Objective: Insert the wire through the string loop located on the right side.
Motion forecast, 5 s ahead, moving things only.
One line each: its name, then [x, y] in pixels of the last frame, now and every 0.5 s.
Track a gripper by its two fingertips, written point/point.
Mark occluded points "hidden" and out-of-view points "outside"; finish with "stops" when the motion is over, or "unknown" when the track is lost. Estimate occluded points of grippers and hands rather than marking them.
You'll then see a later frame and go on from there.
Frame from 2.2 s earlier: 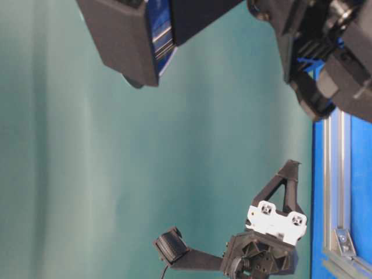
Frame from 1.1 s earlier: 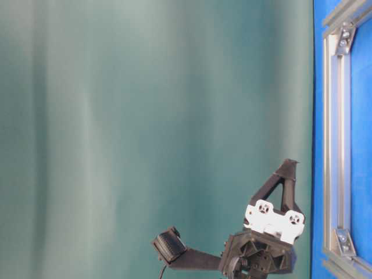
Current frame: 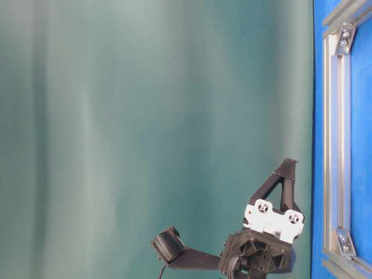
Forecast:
left gripper: [291, 159]/[291, 159] [291, 159]/[291, 159] [291, 159]/[291, 159] [291, 159]/[291, 159] [291, 159]/[291, 159] [291, 159]/[291, 159] [293, 157]/[293, 157] [296, 156]/[296, 156] [340, 149]/[340, 149] [365, 147]/[365, 147] [344, 55]/[344, 55]

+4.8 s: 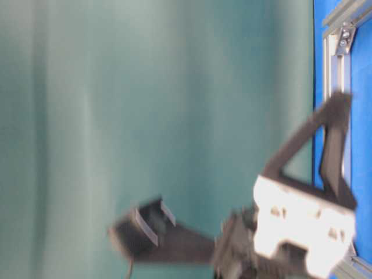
left gripper: [343, 93]/[343, 93] [346, 1]/[346, 1] outside outside outside outside outside outside outside outside outside

